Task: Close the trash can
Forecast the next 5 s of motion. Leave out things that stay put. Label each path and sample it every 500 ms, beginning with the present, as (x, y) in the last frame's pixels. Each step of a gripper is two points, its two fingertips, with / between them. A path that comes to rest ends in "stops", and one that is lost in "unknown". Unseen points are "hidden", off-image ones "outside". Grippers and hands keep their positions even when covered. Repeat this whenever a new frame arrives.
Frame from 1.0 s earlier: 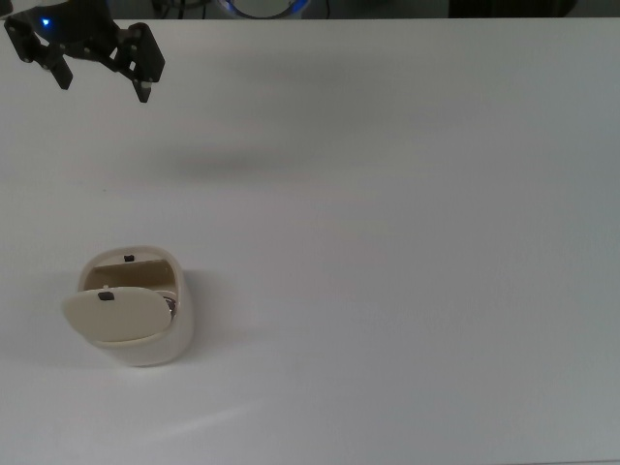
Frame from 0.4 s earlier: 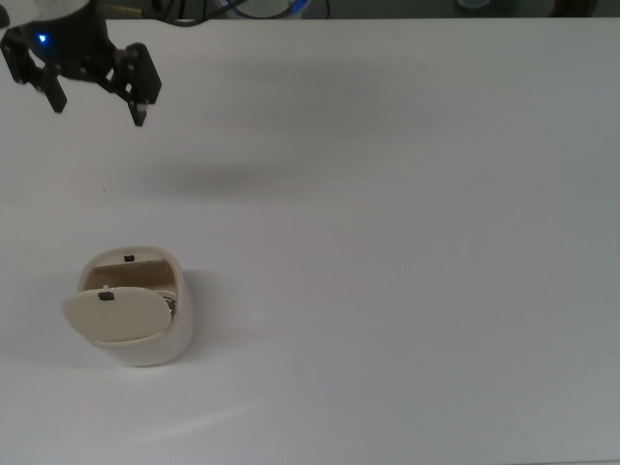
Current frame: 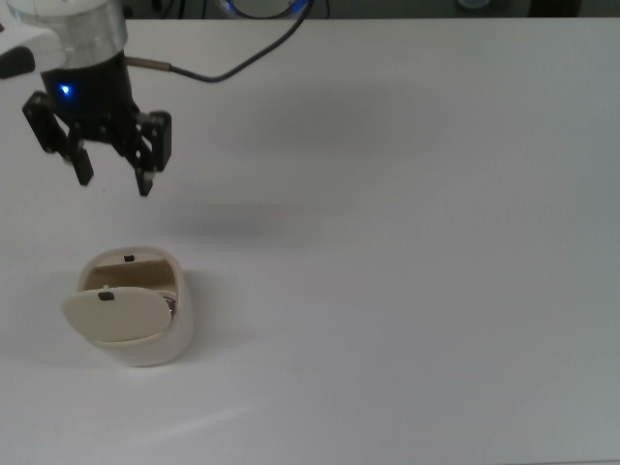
cream hinged trash can lid: (117, 314) (117, 314) (117, 314) (117, 314) (120, 302) (123, 296) (126, 294) (124, 292) stops
gripper: (90, 182)/(145, 192) (85, 250)/(108, 255) (106, 286)/(106, 286) (121, 306)/(122, 306) (125, 296)/(125, 296) (141, 274)/(141, 274) (140, 273)/(141, 273) (127, 270)/(128, 270) (128, 270)/(129, 270) (123, 251)/(126, 252) (84, 118)/(127, 125)

